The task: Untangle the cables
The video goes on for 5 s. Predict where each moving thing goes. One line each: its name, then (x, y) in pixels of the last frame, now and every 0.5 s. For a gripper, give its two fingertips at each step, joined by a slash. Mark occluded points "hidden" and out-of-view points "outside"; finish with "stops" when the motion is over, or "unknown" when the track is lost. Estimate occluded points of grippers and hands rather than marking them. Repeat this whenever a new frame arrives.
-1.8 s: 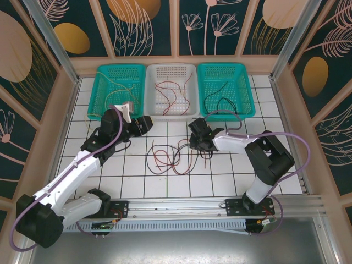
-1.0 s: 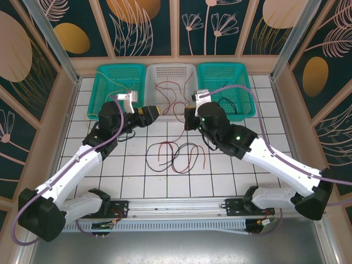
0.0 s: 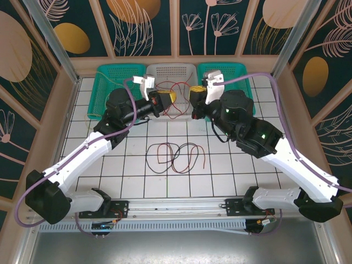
red cable: (176, 100) (180, 111) (172, 102) (166, 85) (166, 83) (165, 84) (166, 87) (170, 83) (175, 80) (171, 87) (169, 90)
robot's left gripper: (174, 93)/(174, 93) (178, 108)/(178, 108) (167, 97)/(167, 97) (161, 79)/(161, 79) (160, 77)/(160, 77) (162, 72)/(162, 72) (162, 76)/(162, 76) (142, 76)/(155, 67) (124, 98)/(140, 89) (132, 120)/(145, 115) (138, 132)/(148, 129)
robot's right gripper: (191, 89)/(191, 89) (200, 85)/(206, 84) (194, 89)/(210, 87) (174, 102)/(188, 98) (170, 101)/(180, 97) (164, 107)/(164, 106) (163, 108)/(163, 108) (178, 90)/(178, 90) (174, 80)/(177, 81) (175, 92)/(185, 92) (169, 138)/(180, 135)

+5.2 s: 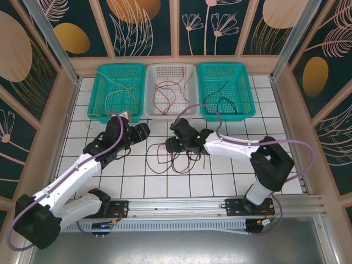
black cable: (163, 158) (163, 157) (165, 151) (173, 136) (178, 124) (179, 114) (182, 114) (177, 101) (172, 92) (173, 92) (176, 92)
robot's left gripper: (138, 131)/(147, 128) (138, 132)/(147, 129) (146, 125)/(154, 122) (167, 118)/(173, 118) (180, 115)/(184, 118) (183, 116)/(183, 116) (185, 106)/(185, 106) (176, 79)/(176, 79) (175, 73)/(175, 73) (176, 73)/(176, 73) (148, 74)/(157, 68)
robot's right gripper: (169, 146)/(178, 144) (169, 148)/(174, 147) (169, 135)/(169, 135) (177, 105)/(177, 105) (188, 85)/(188, 85) (196, 82)/(196, 82) (203, 93)/(203, 93) (197, 97)/(209, 97) (167, 111)/(177, 107) (170, 103)/(170, 103) (187, 92)/(187, 92)

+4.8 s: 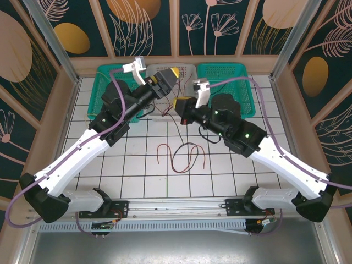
black cable: (175, 94) (178, 91) (182, 88) (185, 86) (188, 86) (190, 87) (193, 83) (205, 69) (218, 55) (227, 50) (222, 80)
robot's left gripper: (167, 73)/(176, 69) (154, 94)/(160, 91) (166, 96)/(172, 98) (173, 93)/(177, 94) (175, 93)/(175, 93) (179, 113)/(179, 113) (188, 129)/(188, 129) (190, 129)/(190, 129) (179, 115)/(192, 128) (145, 123)/(165, 123) (147, 136)/(166, 135)
robot's right gripper: (174, 100)/(174, 100) (195, 83)/(195, 83) (195, 75)/(196, 75) (191, 71)/(192, 71) (200, 64)/(200, 64) (201, 59)/(201, 59) (189, 63)/(189, 63) (189, 65)/(189, 65) (201, 60)/(201, 60) (232, 34)/(232, 34) (225, 55)/(232, 58)

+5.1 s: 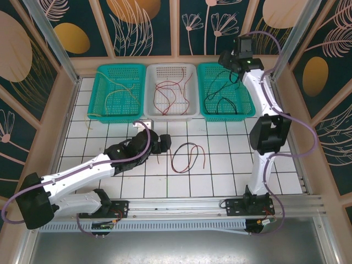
black cable: (221, 86) (215, 92) stops
red cable: (181, 157) (181, 157) (181, 157) (181, 157) (181, 157) (181, 157) (181, 157) (183, 155) (181, 138) (191, 124) (191, 118)
looped black cable: (185, 157) (185, 157) (185, 157) (185, 157) (185, 157) (185, 157) (185, 157) (186, 156) (185, 148) (182, 149) (182, 153)
robot's left gripper: (147, 138)/(166, 137) (148, 141)/(165, 139) (149, 146)/(162, 144) (128, 131)/(140, 125) (130, 127)/(141, 121) (132, 126)/(143, 121) (133, 128)/(144, 122) (136, 124)/(147, 119) (146, 111)/(156, 109) (146, 100)/(161, 107) (162, 90)/(181, 104)
robot's right gripper: (223, 59)/(231, 62) (210, 72)/(219, 73) (185, 124)/(194, 123) (166, 151)/(171, 149) (166, 151)/(171, 149) (165, 147)/(171, 145) (168, 148)/(172, 147) (173, 147)/(173, 147) (180, 123)/(180, 123) (192, 105)/(192, 105) (190, 101)/(190, 101)

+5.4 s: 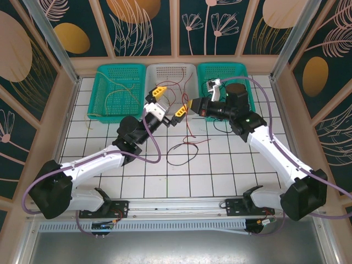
red cable: (190, 119) (187, 123) (185, 123) (182, 123) (179, 122) (173, 120) (178, 128) (184, 136) (184, 136) (180, 124) (175, 108)
robot's left gripper: (167, 89)/(185, 104) (175, 90)/(185, 101) (189, 95)/(189, 95) (182, 85)/(182, 85) (185, 97)/(185, 97) (179, 83)/(182, 84) (155, 82)/(167, 82) (153, 131)/(163, 131) (152, 136)/(161, 135) (158, 144)/(168, 144) (158, 148)/(167, 148)
robot's right gripper: (188, 104)/(188, 104) (184, 107)/(184, 107) (185, 107)/(185, 107) (197, 100)/(197, 100) (190, 102)/(190, 102) (185, 109)/(185, 109) (187, 83)/(187, 83) (194, 127)/(204, 131) (187, 137)/(194, 141) (189, 129)/(189, 129) (190, 71)/(190, 71)

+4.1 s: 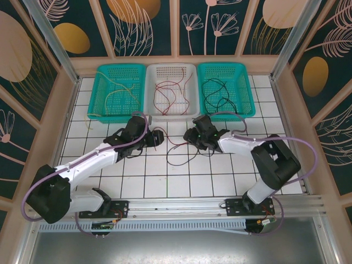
red cable: (184, 136) (179, 121) (174, 105) (171, 96) stops
looped black cable: (182, 153) (182, 153) (182, 153) (182, 153) (182, 152) (183, 135) (188, 88) (189, 81) (204, 83) (221, 86) (223, 93)
robot's left gripper: (152, 137)/(161, 136) (158, 145)/(168, 145) (158, 148)/(167, 148) (164, 147)/(171, 148) (169, 149)/(172, 150) (171, 131)/(172, 131) (174, 91)/(174, 91) (177, 79)/(177, 79) (183, 77)/(183, 77) (148, 71)/(167, 67) (115, 100)/(137, 94)
robot's right gripper: (187, 137)/(193, 141) (188, 123)/(188, 123) (186, 70)/(187, 70) (180, 88)/(191, 90) (203, 97)/(212, 100) (202, 107)/(214, 109) (181, 114)/(194, 110) (175, 114)/(185, 108) (181, 110)/(181, 109) (215, 61)/(215, 61) (217, 83)/(231, 87)

